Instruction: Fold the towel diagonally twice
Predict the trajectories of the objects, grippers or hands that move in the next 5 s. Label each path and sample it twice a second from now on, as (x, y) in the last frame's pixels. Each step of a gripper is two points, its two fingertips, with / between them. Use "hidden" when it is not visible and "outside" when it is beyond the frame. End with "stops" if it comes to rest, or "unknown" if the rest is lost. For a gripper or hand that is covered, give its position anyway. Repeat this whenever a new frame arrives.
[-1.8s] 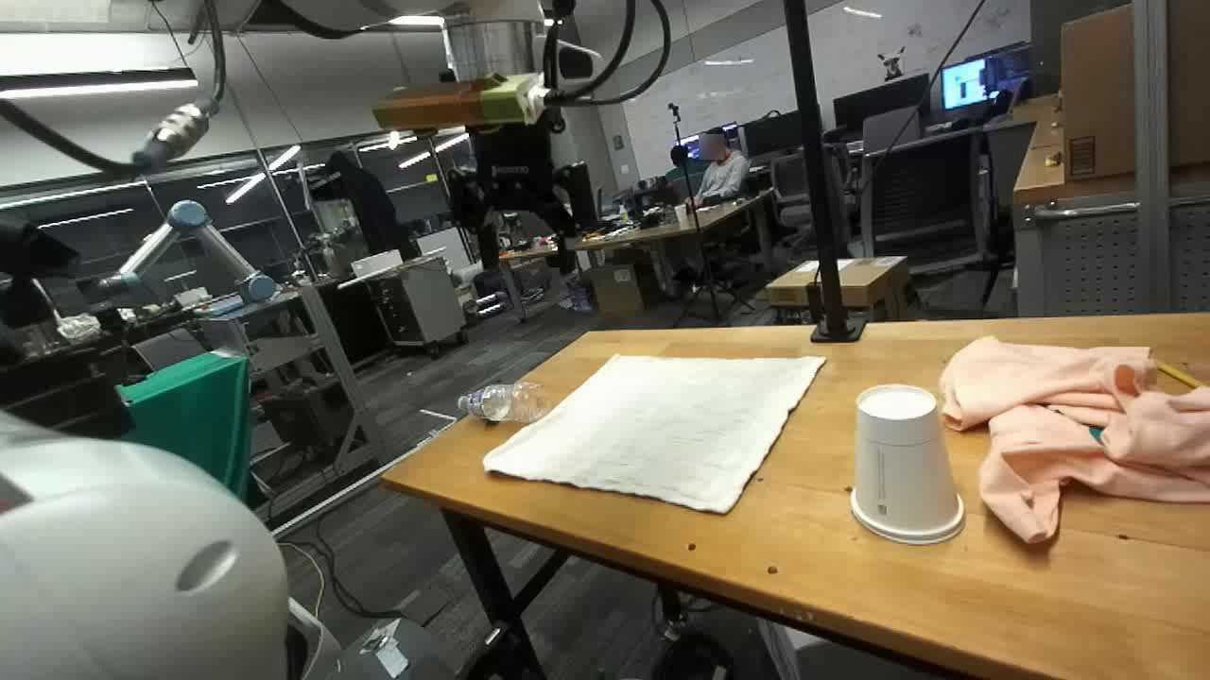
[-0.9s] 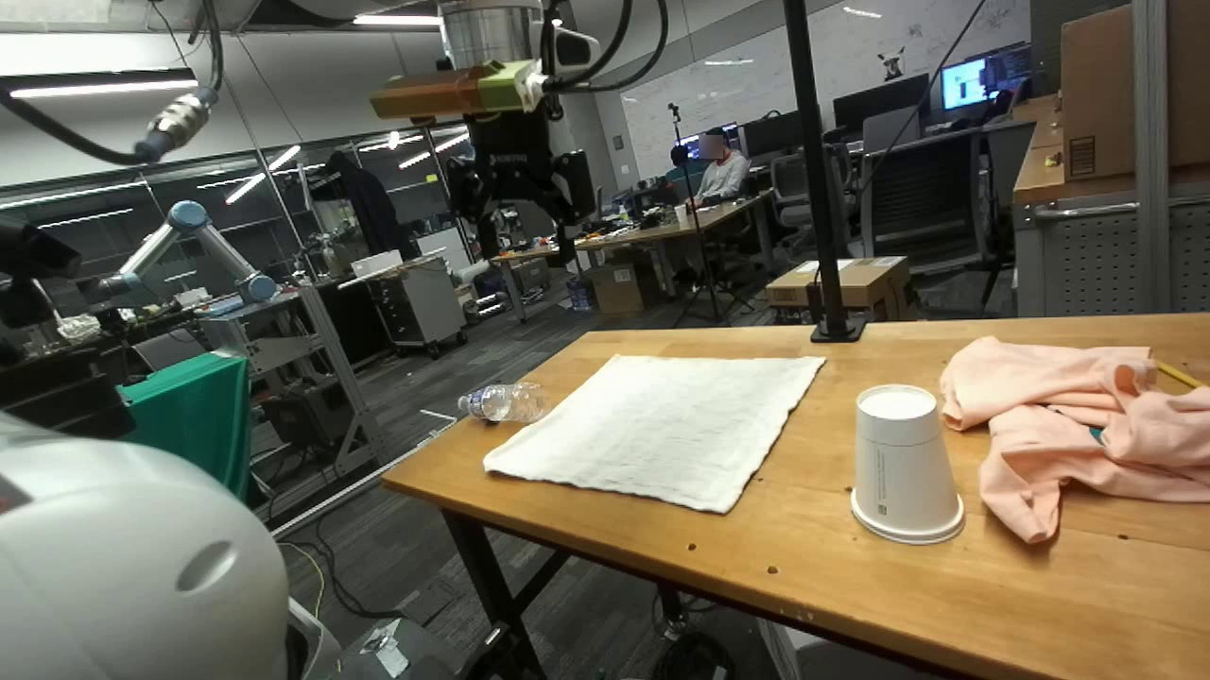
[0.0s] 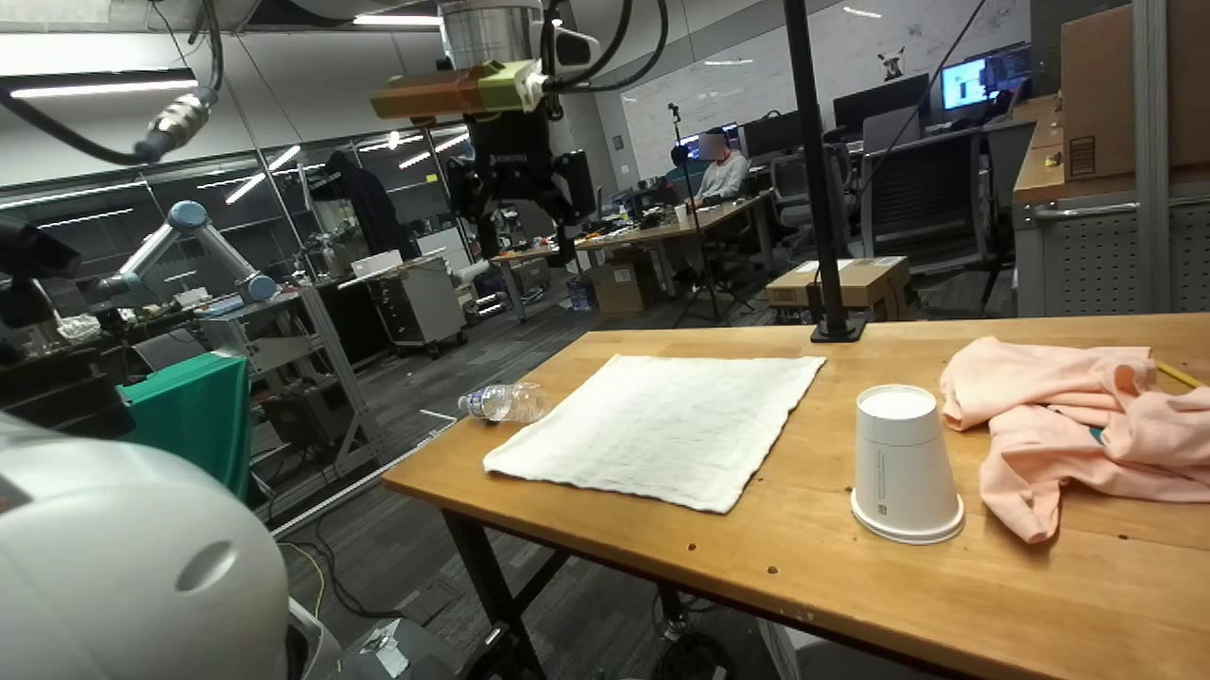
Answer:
gripper: (569, 260)/(497, 258) (569, 260)/(497, 258) (569, 266)/(498, 264) (569, 267)/(498, 264) (569, 267)/(498, 264) (570, 275)/(499, 272) (594, 278)/(522, 280) (642, 281)/(563, 304) (681, 289)/(598, 314) (685, 328)/(604, 336) (695, 352)/(616, 359)

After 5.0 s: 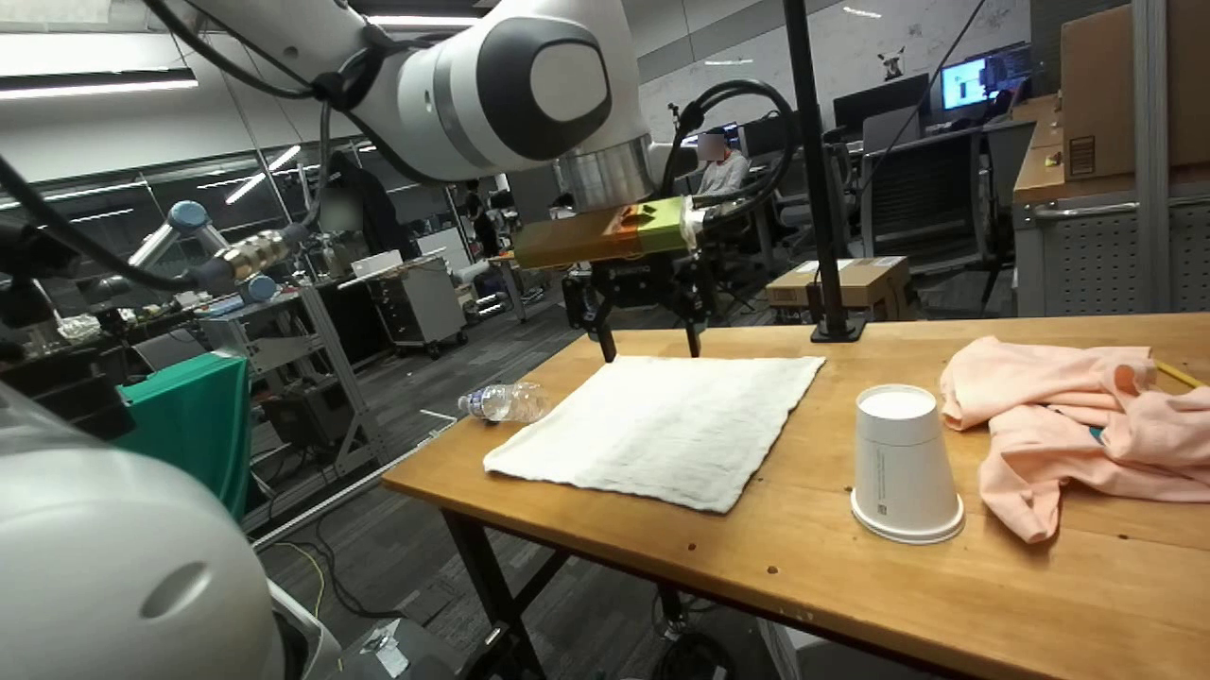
gripper: (695, 352)/(616, 359) (696, 369)/(621, 374) (680, 435)/(610, 433) (697, 474)/(626, 472) (722, 481)/(651, 480) (739, 478)/(671, 473) (763, 476)/(695, 468) (756, 482)/(707, 476) (729, 485)/(722, 484) (712, 468)/(708, 468) (636, 401)/(633, 402)

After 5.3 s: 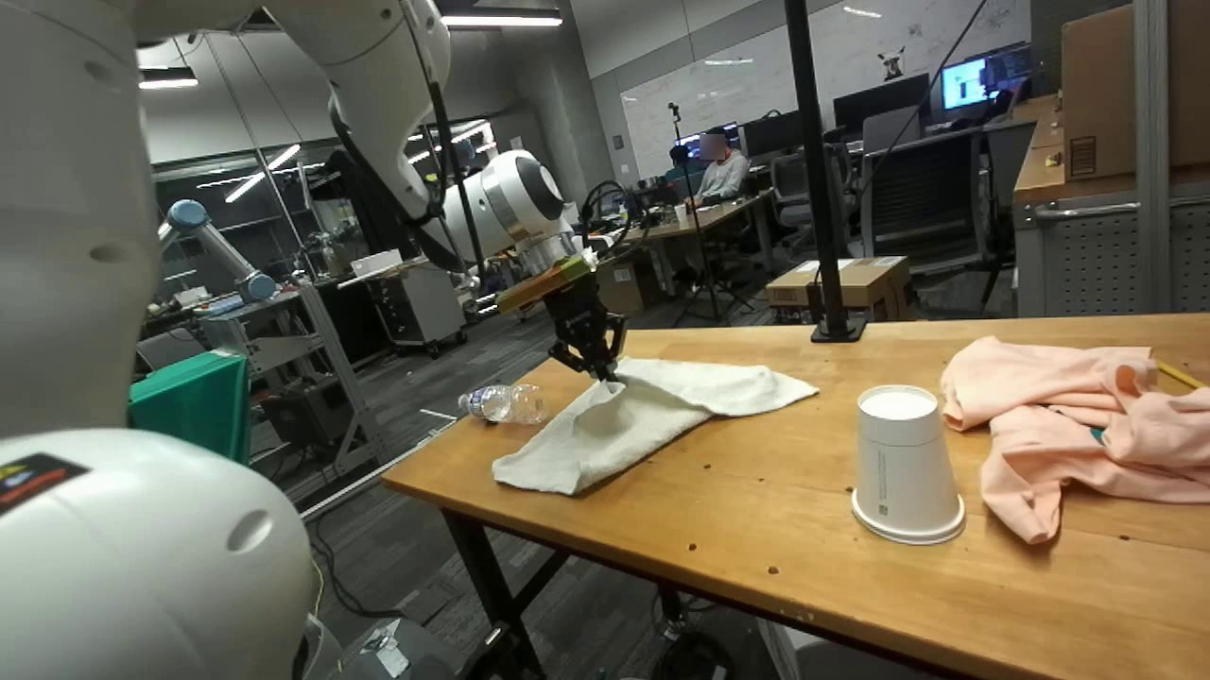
white towel: (637, 417) (634, 402) (629, 384) stops
gripper: (616, 389)/(613, 390) (625, 366)/(623, 367) (616, 310)/(614, 310) (604, 316)/(592, 316) (623, 303)/(591, 302) (680, 254)/(642, 257) (717, 249)/(677, 252) (770, 291)/(724, 288) (754, 312)/(714, 299) (721, 327)/(685, 313) (729, 323)/(689, 316)

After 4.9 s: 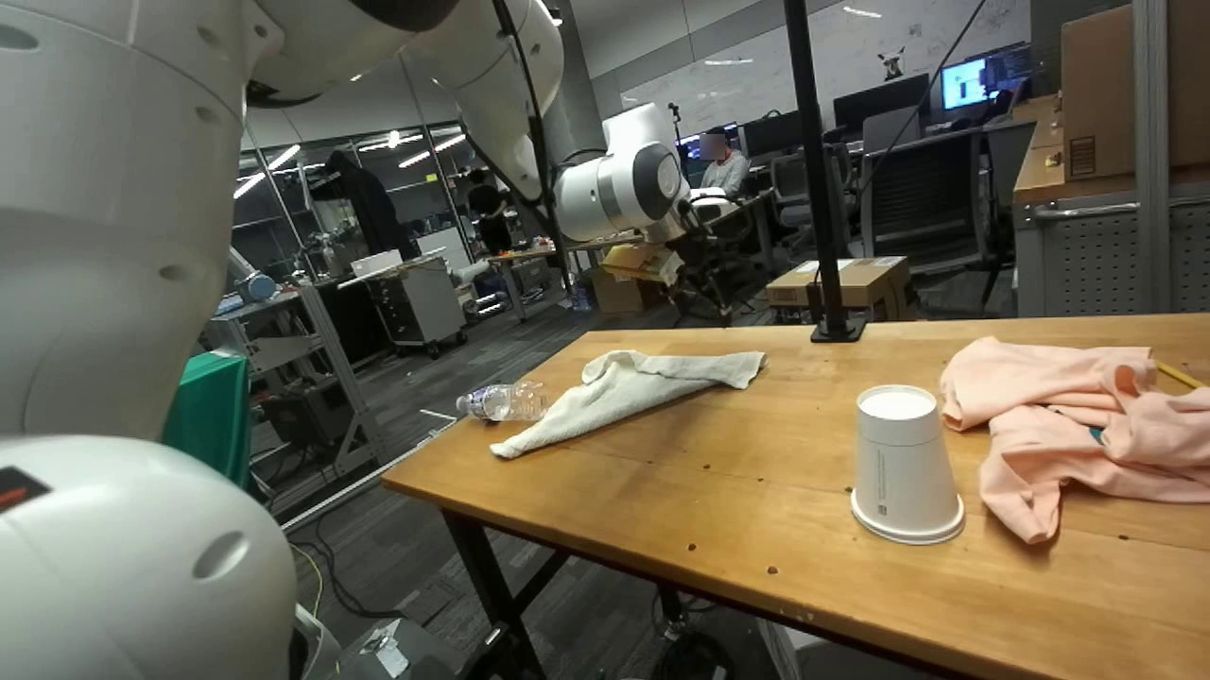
white towel: (626, 391) (626, 391) (626, 391) (626, 391) (621, 393) (617, 393) (615, 390) (607, 380) (591, 373) (573, 371) (552, 383)
gripper: (726, 324)/(687, 316) (739, 330)/(698, 325) (752, 351)/(710, 347) (757, 372)/(715, 367) (740, 374)/(715, 372) (720, 357)/(717, 357) (703, 323)/(700, 323) (659, 292)/(656, 293) (597, 280)/(594, 281) (555, 281)/(553, 283) (521, 295)/(518, 297)

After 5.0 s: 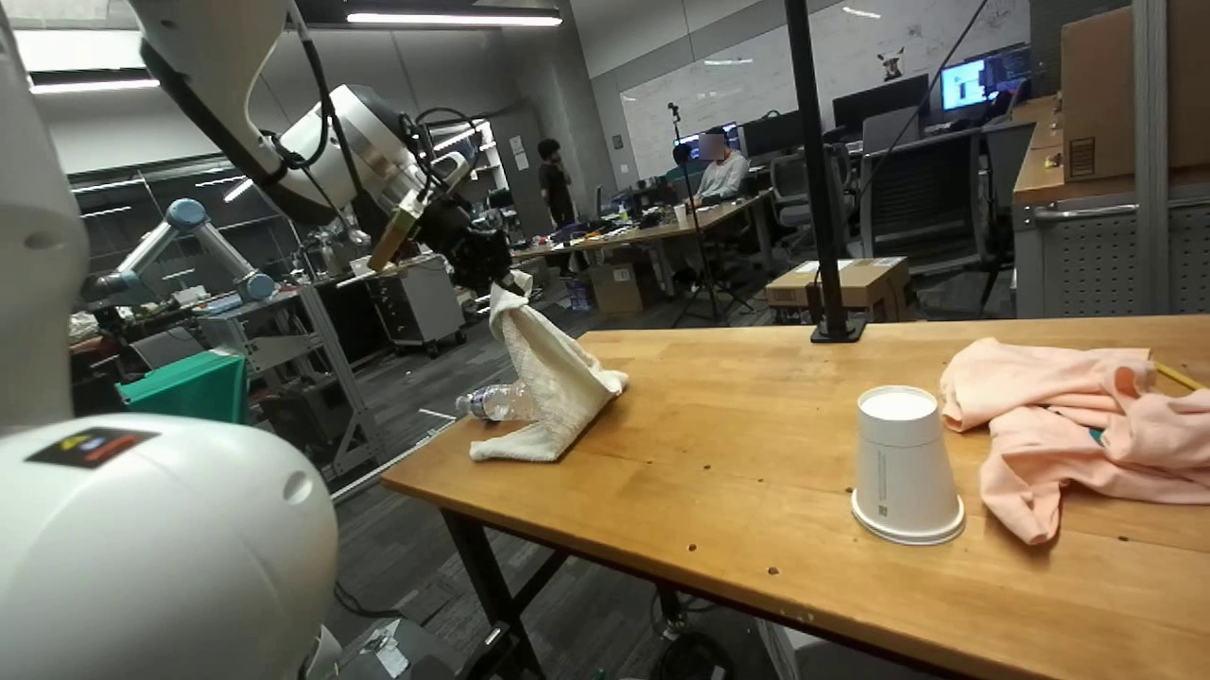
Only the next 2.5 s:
white towel: (552, 383) (517, 397) (498, 419) (497, 438) stops
clear plastic bottle: (503, 402) (497, 402) hidden (461, 404) stops
gripper: (521, 295)/(518, 297) (465, 325)/(463, 326) (450, 332)/(442, 333) (452, 328)/(427, 329) (460, 319)/(427, 317) (469, 309)/(432, 306)

